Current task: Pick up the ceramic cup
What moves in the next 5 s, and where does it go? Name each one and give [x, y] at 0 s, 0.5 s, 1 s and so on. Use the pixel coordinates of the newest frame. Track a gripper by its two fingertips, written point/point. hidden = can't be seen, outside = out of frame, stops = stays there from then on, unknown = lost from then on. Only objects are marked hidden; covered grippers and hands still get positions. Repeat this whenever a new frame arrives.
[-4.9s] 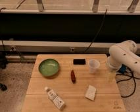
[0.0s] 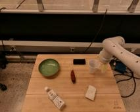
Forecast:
robot's right gripper: [102, 73]/[96, 60] [101, 73]/[95, 60] [100, 73]/[94, 61] [100, 73]/[94, 60] [100, 71]/[93, 58] [100, 75]/[93, 62] [99, 78]/[93, 65] [98, 78]/[92, 67] [96, 74]/[94, 70] [96, 72]/[95, 71] [96, 72]/[95, 71]

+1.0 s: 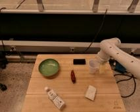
robot's right gripper: [100, 73]/[94, 61] [100, 73]/[94, 60] [100, 71]/[93, 58] [100, 75]/[93, 62] [99, 78]/[93, 65] [98, 78]/[92, 67] [96, 74]/[94, 70] [96, 72]/[95, 71] [96, 72]/[95, 71] [96, 71]/[95, 70] [96, 70]/[95, 69]

